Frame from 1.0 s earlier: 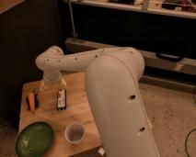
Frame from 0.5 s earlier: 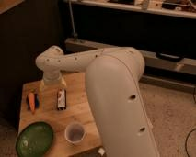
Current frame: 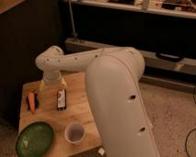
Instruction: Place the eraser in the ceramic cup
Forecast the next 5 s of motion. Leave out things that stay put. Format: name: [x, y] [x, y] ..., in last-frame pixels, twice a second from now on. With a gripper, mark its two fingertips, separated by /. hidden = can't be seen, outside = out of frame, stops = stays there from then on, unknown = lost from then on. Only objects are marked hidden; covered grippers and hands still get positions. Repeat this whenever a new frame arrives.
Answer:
white, red and black eraser: [62, 100] [62, 100] [62, 100] [62, 100] [62, 100] [62, 100] [63, 104] [64, 105] [65, 102] [69, 102] [71, 103]
robot's right gripper: [42, 90]/[64, 87] [42, 90]/[64, 87] [42, 90]/[64, 87] [47, 88]/[67, 83] [52, 89]/[70, 87] [53, 91]/[64, 89] [62, 94]/[64, 93] [64, 94]/[65, 94] [66, 89]/[67, 88] [70, 89]/[71, 89] [74, 87]/[75, 87]

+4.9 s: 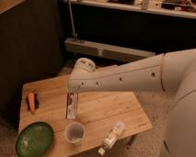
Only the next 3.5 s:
white, red and black eraser: [72, 105] [69, 96] [71, 96] [72, 104] [73, 112] [74, 119] [75, 120] [76, 120]
robot's right gripper: [74, 89]/[75, 89] [71, 80]/[72, 80] [74, 81]/[75, 81] [75, 87]/[76, 87] [75, 93]/[76, 93] [73, 100]/[80, 99] [67, 103]/[88, 100] [65, 103]/[90, 100]

